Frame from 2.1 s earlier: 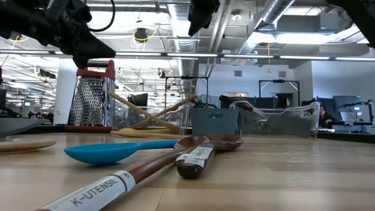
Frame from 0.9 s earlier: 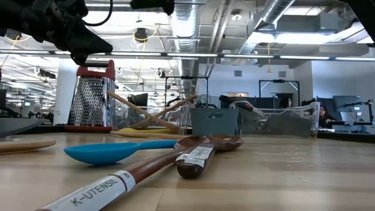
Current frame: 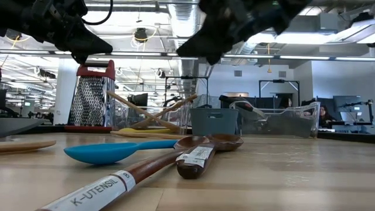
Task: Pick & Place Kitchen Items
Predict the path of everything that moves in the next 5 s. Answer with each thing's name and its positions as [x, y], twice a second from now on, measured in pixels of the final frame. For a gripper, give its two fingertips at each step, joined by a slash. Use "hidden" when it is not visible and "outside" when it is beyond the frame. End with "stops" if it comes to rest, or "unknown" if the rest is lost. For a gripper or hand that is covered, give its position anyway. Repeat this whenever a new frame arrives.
robot's left gripper: [112, 49]/[112, 49] [114, 50]/[114, 50] [114, 51]/[114, 51] [126, 39]/[126, 39] [134, 89]/[134, 89] [135, 96]/[135, 96] [137, 93]/[137, 93] [138, 92]/[138, 92] [139, 88]/[139, 88] [141, 84]/[141, 84] [138, 104]/[138, 104]
robot's right gripper: [178, 53]/[178, 53] [222, 60]/[222, 60] [243, 88]/[243, 88] [242, 90]/[242, 90] [242, 88]/[242, 88] [242, 88]/[242, 88] [243, 88]/[243, 88] [242, 88]/[242, 88] [241, 86]/[241, 86] [237, 78]/[237, 78] [237, 77]/[237, 77]

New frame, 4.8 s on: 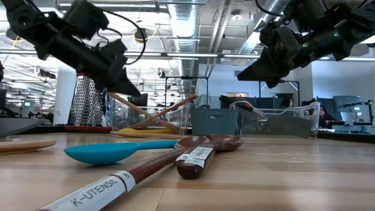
light wooden spoon: [157, 135] [157, 135] [157, 135] [157, 135] [162, 131] [166, 127] [170, 123] stops
robot's left gripper: [140, 95]/[140, 95] [137, 104]/[137, 104] [137, 105]/[137, 105] [131, 114]/[131, 114] [119, 124]/[119, 124] [119, 135]/[119, 135] stops
robot's right gripper: [237, 77]/[237, 77] [238, 76]/[238, 76] [240, 74]/[240, 74] [239, 77]/[239, 77] [241, 88]/[241, 88] [221, 106]/[221, 106] [208, 89]/[208, 89] [209, 96]/[209, 97] [209, 97]/[209, 99] [207, 115]/[206, 115] [206, 127]/[205, 126]

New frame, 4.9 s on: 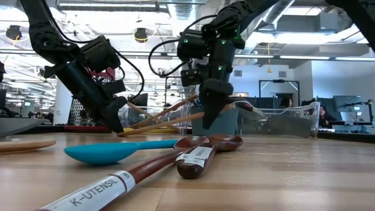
light wooden spoon: [171, 122] [171, 121] [171, 120] [170, 120] [169, 119] [166, 90] [180, 53] [186, 61] [187, 72] [179, 82] [171, 90]
robot's left gripper: [119, 137]/[120, 137] [120, 136]/[120, 136] [123, 133]/[123, 133] [137, 90]/[137, 90] [133, 41]/[133, 41] [131, 45]/[131, 45] [127, 39]/[127, 39] stops
robot's right gripper: [206, 127]/[205, 126] [206, 120]/[206, 120] [207, 121]/[206, 120] [206, 121]/[206, 121] [206, 119]/[205, 119] [205, 89]/[204, 90] [214, 52]/[214, 53] [215, 63]/[216, 63] [213, 69]/[214, 70] [200, 79]/[202, 79] [198, 89]/[199, 89]

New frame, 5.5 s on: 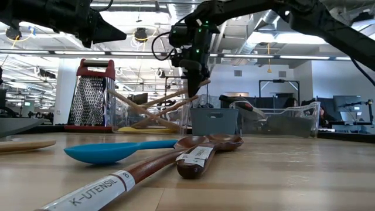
light wooden spoon: [167, 97] [165, 111] [160, 113] stops
robot's left gripper: [126, 37]/[126, 37] [126, 37]/[126, 37] [126, 37]/[126, 37] [126, 38]/[126, 37] [126, 40]/[126, 40] [126, 41]/[126, 41] [127, 47]/[127, 47] [131, 67]/[131, 67] [135, 83]/[135, 83] [147, 63]/[147, 63] [167, 47]/[167, 47]
robot's right gripper: [191, 97]/[193, 97] [191, 95]/[193, 95] [195, 86]/[196, 86] [202, 49]/[202, 49] [208, 26]/[208, 26] [229, 41]/[229, 41] [253, 34]/[253, 34] [253, 41]/[253, 41] [240, 59]/[240, 59] [239, 63]/[239, 63] [239, 61]/[239, 61]

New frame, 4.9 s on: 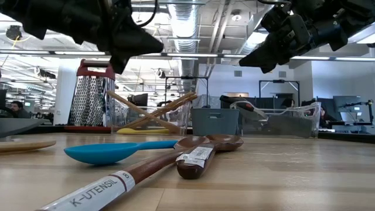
blue silicone spoon: [120, 151] [120, 151] [120, 151] [120, 150] [117, 146] [114, 143] [113, 144] [112, 144] [112, 144] [112, 144] [118, 143]
robot's left gripper: [162, 47]/[162, 46] [183, 47]/[183, 46] [181, 50]/[181, 50] [152, 134]/[152, 134] [159, 150]/[159, 150] [166, 150]/[166, 150] [173, 142]/[173, 142] [160, 111]/[160, 111] [119, 93]/[119, 93] [69, 147]/[69, 147] [88, 146]/[88, 146]
robot's right gripper: [239, 63]/[239, 63] [239, 46]/[239, 46] [246, 37]/[246, 37] stops

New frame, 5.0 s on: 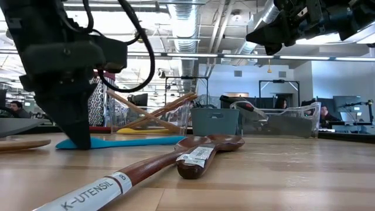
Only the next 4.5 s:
blue silicone spoon: [118, 143] [136, 142] [124, 141] [121, 141] [121, 141] [121, 141] [121, 141] [134, 140] [138, 140] [128, 139]
long dark wooden spoon with K-UTENSIL 8 label: [131, 175] [127, 178] [80, 178] [70, 178] stops
robot's left gripper: [88, 146]/[88, 146] [109, 135]/[109, 135] [113, 134]/[113, 134] [128, 120]/[128, 120] [140, 75]/[140, 75] [128, 60]/[128, 60] [114, 119]/[114, 119] [123, 148]/[123, 148] [133, 151]/[133, 151] [123, 141]/[123, 141]
robot's right gripper: [246, 38]/[246, 38] [246, 38]/[246, 38] [246, 38]/[246, 38] [246, 38]/[246, 38] [246, 38]/[246, 38] [244, 33]/[244, 33] [219, 18]/[219, 18] [218, 24]/[218, 24] [219, 27]/[219, 27] [218, 28]/[218, 28]

